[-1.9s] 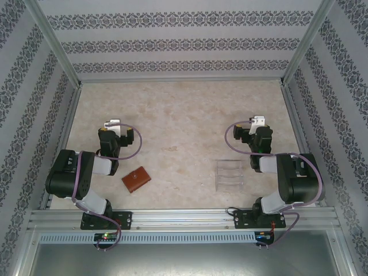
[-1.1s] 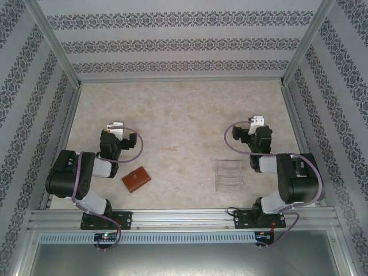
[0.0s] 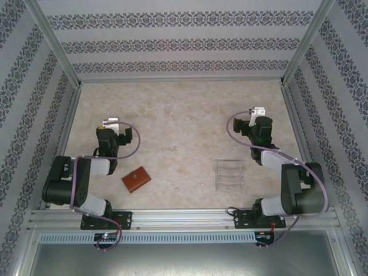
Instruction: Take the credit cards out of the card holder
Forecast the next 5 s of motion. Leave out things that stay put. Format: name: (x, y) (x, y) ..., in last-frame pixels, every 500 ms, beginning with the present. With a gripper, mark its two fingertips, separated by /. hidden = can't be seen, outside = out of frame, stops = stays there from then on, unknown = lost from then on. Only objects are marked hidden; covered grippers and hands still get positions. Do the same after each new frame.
clear acrylic card stand: (229, 175) (229, 175) (229, 175) (229, 175) (229, 175) (229, 175) (229, 175) (225, 172) (217, 164) (197, 139) (190, 131)
robot's left gripper: (106, 126)/(126, 125) (94, 122)/(114, 115) (98, 128)/(119, 121) (95, 131)/(118, 128) (91, 133)/(114, 131) (88, 133)/(111, 130) (87, 133)/(110, 131) (87, 133)/(110, 131) (87, 133)/(110, 131) (89, 134)/(112, 131) (91, 135)/(114, 133)
robot's right gripper: (239, 117)/(259, 118) (230, 122)/(248, 124) (222, 145)/(235, 147) (217, 158)/(224, 159) (214, 160)/(219, 161) (213, 163)/(218, 163) (214, 165)/(217, 165) (215, 166)/(216, 166) (205, 153)/(207, 153) (185, 127)/(186, 127) (176, 119)/(177, 120)

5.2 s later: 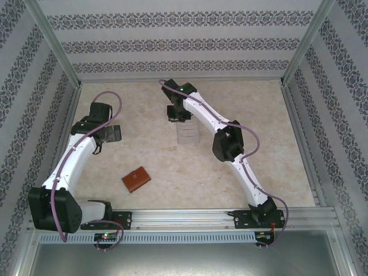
brown leather card holder: (136, 179) (136, 179) (137, 179) (141, 178) (146, 177) (153, 179) (154, 179) stops
robot's left gripper: (91, 135)/(114, 133) (93, 136)/(115, 133) (111, 159)/(130, 150) (122, 183)/(139, 171) (134, 173)/(151, 164) (153, 166)/(171, 164) (145, 160)/(163, 157) (137, 175)/(145, 172) (144, 180)/(147, 179) (142, 175)/(144, 174) (137, 173)/(139, 172)
robot's right gripper: (175, 120)/(178, 120) (175, 120)/(179, 120) (167, 129)/(172, 129) (169, 140)/(174, 140) (172, 142)/(177, 142) (186, 140)/(191, 140) (184, 149)/(189, 149) (170, 162)/(175, 161) (172, 173)/(175, 169) (167, 180)/(167, 174) (161, 183)/(160, 176)

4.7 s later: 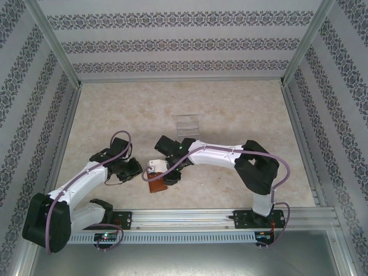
robot's left gripper: (139, 172)/(141, 171) (136, 174)/(140, 171) (135, 174)/(142, 169) (140, 177)/(146, 173) (144, 176)/(149, 172) (138, 173)/(143, 169) (135, 174)/(141, 170) (135, 173)/(141, 169) (137, 174)/(143, 170) (145, 174)/(153, 171) (153, 171)/(167, 169)
robot's right gripper: (164, 182)/(163, 176) (160, 182)/(158, 175) (161, 181)/(159, 174) (161, 179)/(160, 176) (160, 179)/(159, 173) (158, 170)/(165, 165) (156, 169)/(168, 166) (156, 173)/(167, 172) (164, 174)/(169, 174) (173, 174)/(173, 174) (178, 174)/(178, 175)

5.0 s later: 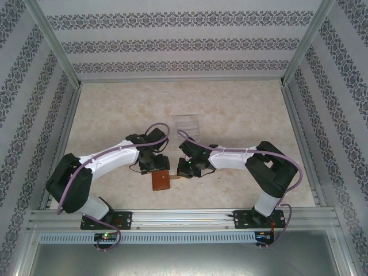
brown leather card holder: (161, 178) (159, 177) (159, 177) (159, 176) (159, 175) (161, 174) (172, 169) (180, 165) (178, 165) stops
robot's left gripper: (153, 171)/(167, 169) (154, 174)/(170, 174) (151, 176)/(168, 176) (149, 174)/(167, 174) (146, 169)/(161, 169) (144, 172)/(150, 172) (158, 165)/(160, 165) (166, 163)/(170, 162) (162, 163)/(167, 162) (160, 166)/(167, 164) (156, 168)/(163, 167)
robot's right gripper: (178, 174)/(178, 175) (176, 174)/(177, 174) (176, 174)/(177, 174) (177, 173)/(177, 174) (177, 173)/(178, 173) (181, 172)/(181, 172) (191, 167)/(191, 167) (203, 163)/(204, 163) (204, 157)/(210, 159) (190, 153)/(196, 153) (182, 160)/(189, 160)

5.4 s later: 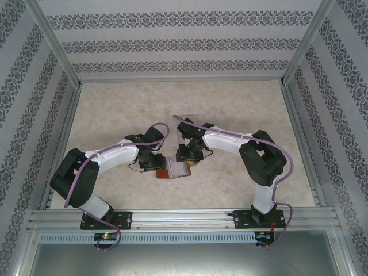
robot's left gripper: (156, 168)/(164, 167) (152, 171)/(160, 170) (153, 169)/(160, 169) (158, 156)/(164, 156) (167, 160)/(171, 159) (167, 166)/(171, 165) stops
robot's right gripper: (178, 161)/(186, 161) (179, 162)/(186, 163) (181, 164)/(187, 165) (181, 164)/(187, 165) (181, 164)/(187, 165) (181, 164)/(187, 165) (182, 165)/(188, 166) (182, 165)/(188, 166) (181, 165)/(189, 166) (182, 166)/(190, 166) (185, 166)/(191, 167)

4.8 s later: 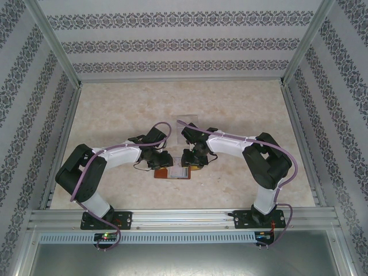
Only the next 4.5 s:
robot's left gripper: (168, 166)/(172, 165) (168, 166)/(172, 165) (168, 166)/(172, 165) (167, 166)/(171, 165) (166, 165)/(170, 164) (167, 164)/(172, 162) (171, 166)/(175, 164) (171, 164)/(172, 163) (164, 164)/(166, 163) (162, 164)/(164, 163)

